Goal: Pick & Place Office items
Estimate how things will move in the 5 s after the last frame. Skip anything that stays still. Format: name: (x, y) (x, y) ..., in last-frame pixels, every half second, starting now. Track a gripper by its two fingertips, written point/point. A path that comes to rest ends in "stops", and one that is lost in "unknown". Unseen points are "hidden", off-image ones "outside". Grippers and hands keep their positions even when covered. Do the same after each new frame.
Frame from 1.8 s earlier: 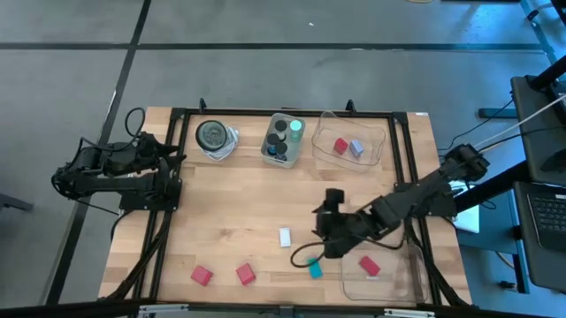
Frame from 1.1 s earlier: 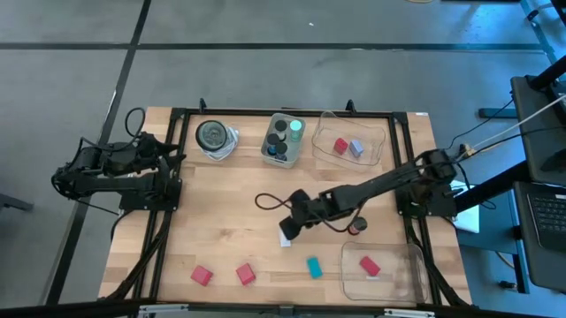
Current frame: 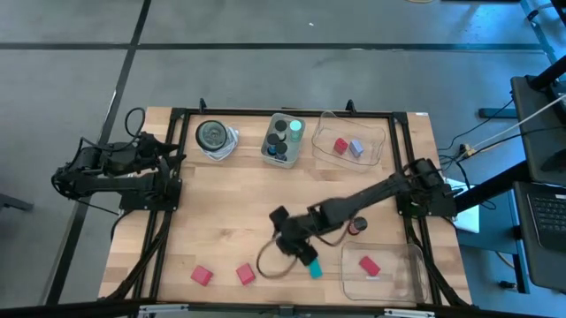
robot's right gripper: (283, 251)/(273, 237) (295, 239)/(281, 234) (293, 235)/(279, 232) (292, 239)/(278, 235) (291, 240)/(283, 236) (294, 239)/(288, 233) (290, 237)/(287, 233) (288, 251)/(278, 235) (285, 246)/(277, 231) (287, 244)/(280, 231) (293, 242)/(289, 234)

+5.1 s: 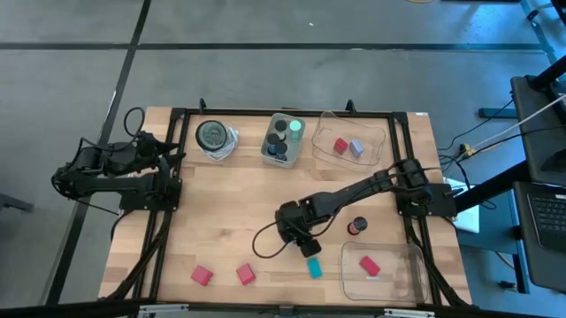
white block: (289, 239) (303, 239) (330, 258) hidden hidden hidden hidden hidden hidden (392, 273) (392, 273)
robot's right gripper: (294, 241)/(290, 233) (301, 242)/(298, 232) (330, 263)/(329, 251) (362, 279)/(364, 267) (384, 278)/(388, 268) (390, 276)/(393, 267) (387, 275)/(391, 265) (389, 279)/(395, 264) (386, 278)/(393, 265) (350, 255)/(353, 240) (324, 244)/(323, 228)

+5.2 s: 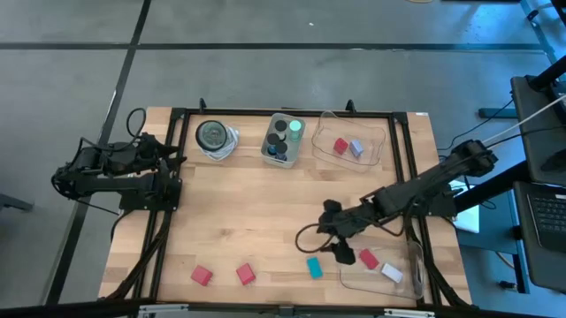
robot's right gripper: (320, 250)/(317, 232) (306, 256)/(309, 242) (299, 267)/(290, 249) (320, 259)/(305, 249) (302, 267)/(297, 249) (288, 253)/(302, 244) (303, 258)/(318, 251) (304, 261)/(318, 251) (313, 274)/(318, 256) (318, 278)/(316, 255) (318, 281)/(313, 256)

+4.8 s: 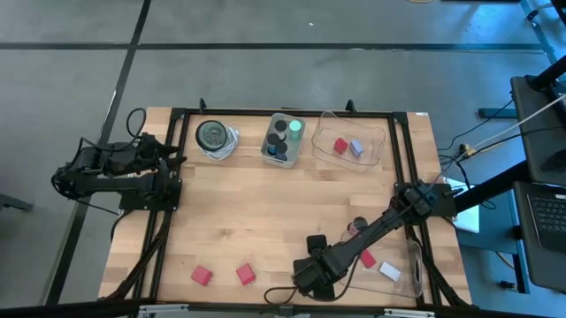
teal block: hidden hidden hidden (322, 258) hidden hidden hidden hidden hidden (357, 266) (357, 266)
robot's right gripper: (316, 280)/(313, 255) (316, 279)/(312, 255) (316, 278)/(314, 260) (315, 275)/(313, 254) (355, 265)/(361, 245) (362, 269)/(370, 251) (359, 270)/(368, 252) (360, 275)/(371, 254) (355, 262)/(368, 241) (359, 238)/(370, 215) (365, 240)/(365, 215)

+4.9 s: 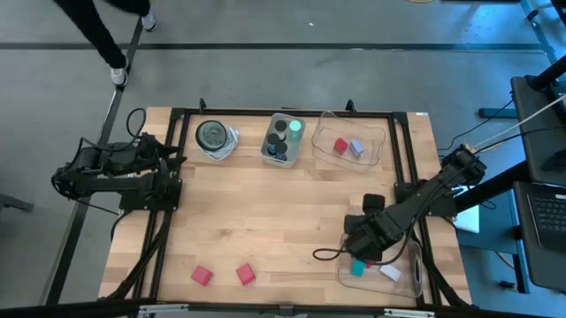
robot's right gripper: (366, 239)/(368, 214) (362, 234)/(362, 210) (363, 237)/(363, 212) (366, 234)/(365, 211) (364, 231)/(362, 208) (362, 228)/(360, 207) (358, 227)/(357, 210) (356, 228)/(355, 211) (355, 226)/(355, 213) (354, 225)/(355, 213) (353, 219)/(355, 214)

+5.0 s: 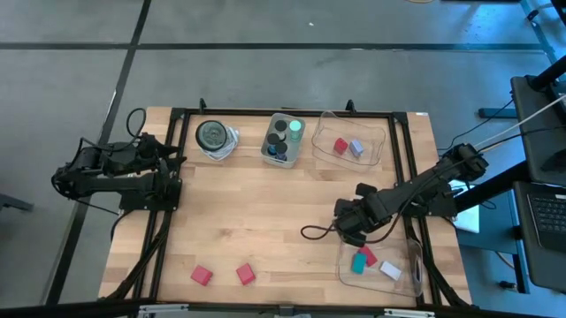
robot's right gripper: (353, 219)/(355, 214) (356, 225)/(360, 209) (360, 226)/(368, 208) (360, 226)/(366, 210) (360, 224)/(365, 212) (353, 218)/(359, 206) (324, 187)/(330, 175) (301, 144)/(309, 134) (299, 143)/(307, 133) (293, 146)/(301, 137) (289, 147)/(297, 137)

